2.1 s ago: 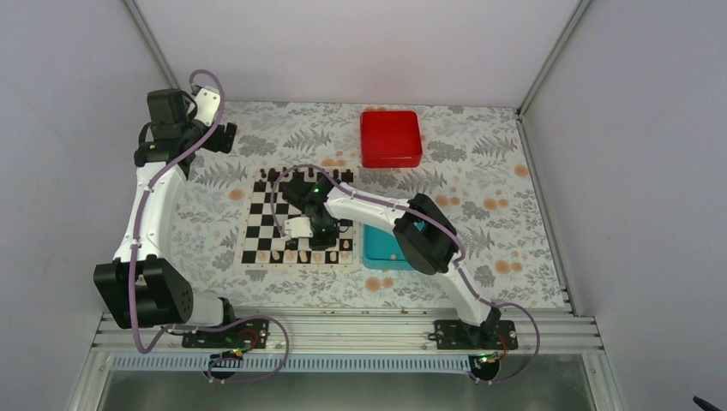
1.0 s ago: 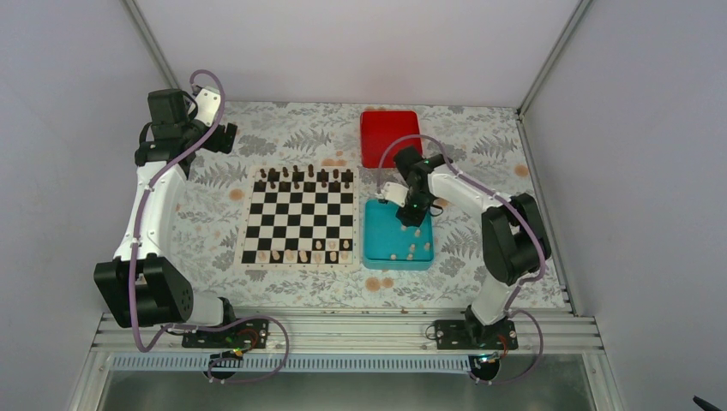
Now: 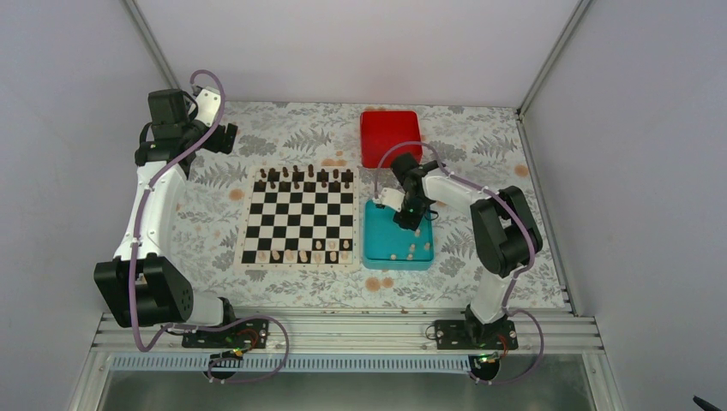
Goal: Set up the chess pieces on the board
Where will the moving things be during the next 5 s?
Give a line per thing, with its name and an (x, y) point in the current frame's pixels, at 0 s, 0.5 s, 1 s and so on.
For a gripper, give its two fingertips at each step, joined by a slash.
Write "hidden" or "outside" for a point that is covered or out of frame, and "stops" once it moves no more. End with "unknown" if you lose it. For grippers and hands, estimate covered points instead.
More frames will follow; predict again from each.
light wooden pawn: (403, 226) hidden hidden hidden hidden hidden hidden (304, 244) stops
robot's right gripper: (403, 227)/(405, 222) (389, 203)/(390, 201) (317, 207)/(317, 204) (304, 234)/(304, 231) (306, 241)/(306, 238) (306, 243)/(305, 240) (306, 246)/(305, 239) (311, 228)/(310, 217) (406, 221)/(411, 211) (411, 232)/(416, 221) (416, 233)/(420, 223)

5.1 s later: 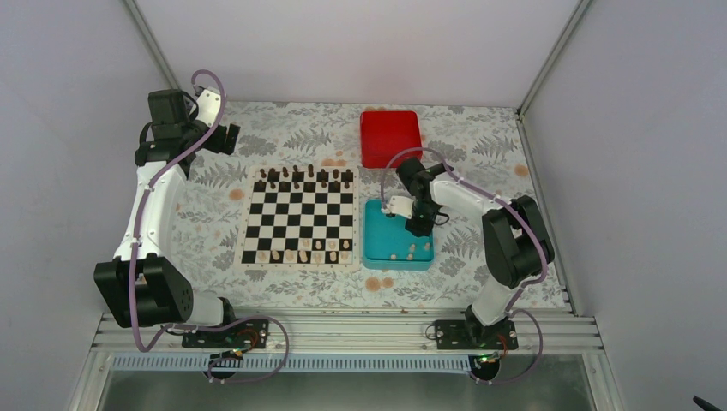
robot's right gripper: (418, 235)/(421, 225) (419, 236)/(422, 227) (418, 235)/(419, 231) (385, 202)/(386, 198) (297, 221)/(296, 217) (290, 237)/(290, 233) (291, 240)/(290, 237) (293, 243)/(292, 240) (295, 244)/(293, 239) (296, 242)/(295, 235) (293, 236)/(291, 227)

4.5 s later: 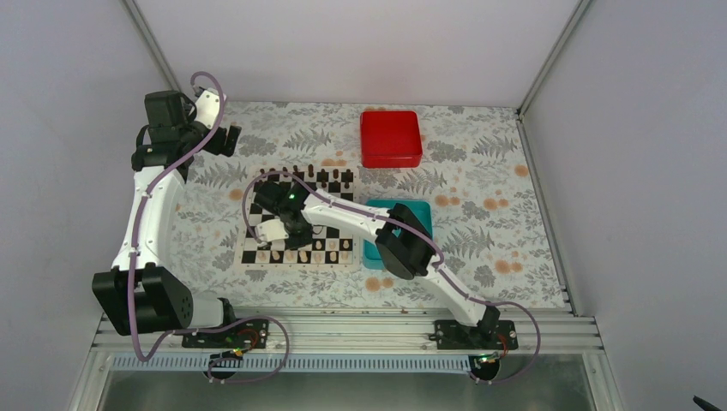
robot's left gripper: (203, 112)/(239, 129) (206, 113)/(241, 130) (255, 81)/(285, 109) (402, 152)/(406, 187) (408, 201)/(408, 223) (409, 230)/(409, 239) (416, 234)/(416, 243) (416, 233)/(415, 242) (415, 239)/(414, 248) stops
robot's right gripper: (296, 242)/(294, 235) (293, 234)/(291, 226) (395, 176)/(411, 147) (453, 194)/(480, 175) (459, 188)/(488, 174) (458, 186)/(488, 173) (456, 186)/(486, 173) (455, 188)/(484, 174) (454, 190)/(482, 176) stops

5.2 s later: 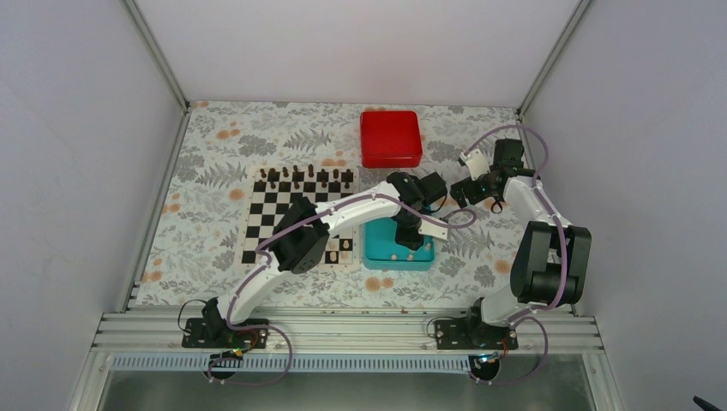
robot's left gripper: (417, 240)/(415, 250) (415, 243)/(413, 251) (414, 246)/(414, 249) (411, 243)/(411, 245) (381, 187)/(381, 189) (295, 191)/(296, 193) (274, 213)/(275, 214) (278, 225)/(278, 227) (277, 235)/(278, 236) (277, 240)/(278, 241) (280, 240)/(281, 241)

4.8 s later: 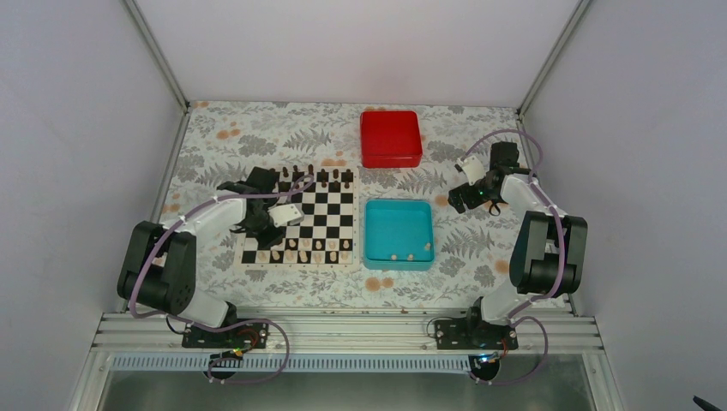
teal tray: (398, 234) (398, 234) (398, 234) (398, 234) (398, 234) (398, 234) (398, 234) (398, 234) (401, 235) (418, 242) (428, 243)
robot's left gripper: (279, 240)/(280, 241) (280, 241)/(280, 242) (279, 240)/(280, 242) (276, 238)/(281, 245) (289, 196)/(294, 207) (369, 168)/(373, 191) (366, 144)/(376, 178) (357, 140)/(367, 175) (352, 142)/(363, 176) stops
robot's right gripper: (450, 201)/(477, 188) (450, 201)/(477, 188) (450, 201)/(477, 189) (450, 201)/(477, 189) (450, 202)/(477, 189) (447, 210)/(472, 195) (426, 206)/(445, 188) (427, 212)/(441, 199) (428, 216)/(434, 209) (430, 214)/(433, 210) (420, 202)/(420, 201)

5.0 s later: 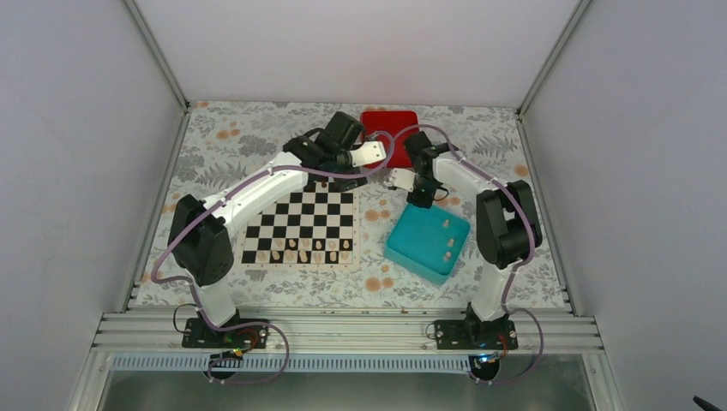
robot's left gripper: (349, 142)/(360, 177) (347, 143)/(359, 177) (348, 140)/(360, 174) (403, 154)/(406, 189) (449, 207)/(446, 228) (434, 225)/(431, 242) (438, 222)/(436, 239) (439, 223)/(438, 238) (442, 224)/(441, 238) (437, 230)/(436, 243) (438, 233)/(437, 242)
robot's right gripper: (418, 201)/(418, 200) (399, 200)/(399, 196) (400, 205)/(405, 185) (454, 201)/(470, 185) (463, 203)/(480, 193) (466, 216)/(481, 208) (467, 216)/(483, 208) stops

